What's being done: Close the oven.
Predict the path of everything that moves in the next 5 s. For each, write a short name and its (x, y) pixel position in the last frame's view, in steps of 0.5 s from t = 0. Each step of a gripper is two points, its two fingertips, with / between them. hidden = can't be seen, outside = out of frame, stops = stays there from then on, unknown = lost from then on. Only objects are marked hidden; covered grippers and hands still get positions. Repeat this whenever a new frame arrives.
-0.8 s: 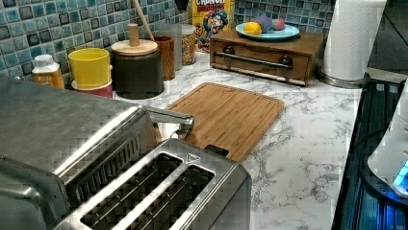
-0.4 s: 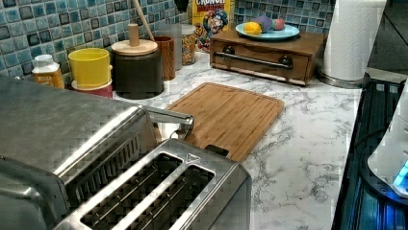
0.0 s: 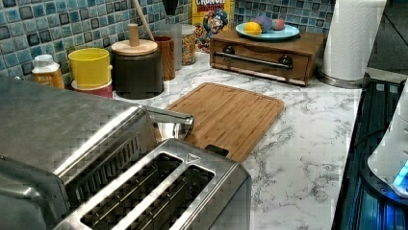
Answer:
black robot gripper: (169, 15)/(173, 13) (165, 49)/(171, 40) (158, 73)/(166, 60) (147, 80)/(157, 66) (141, 89)/(151, 76) (150, 110)/(157, 100) (146, 110)/(150, 104) (150, 115)/(154, 110) (150, 116)/(154, 111) (148, 114)/(152, 109) (145, 109)/(150, 105)

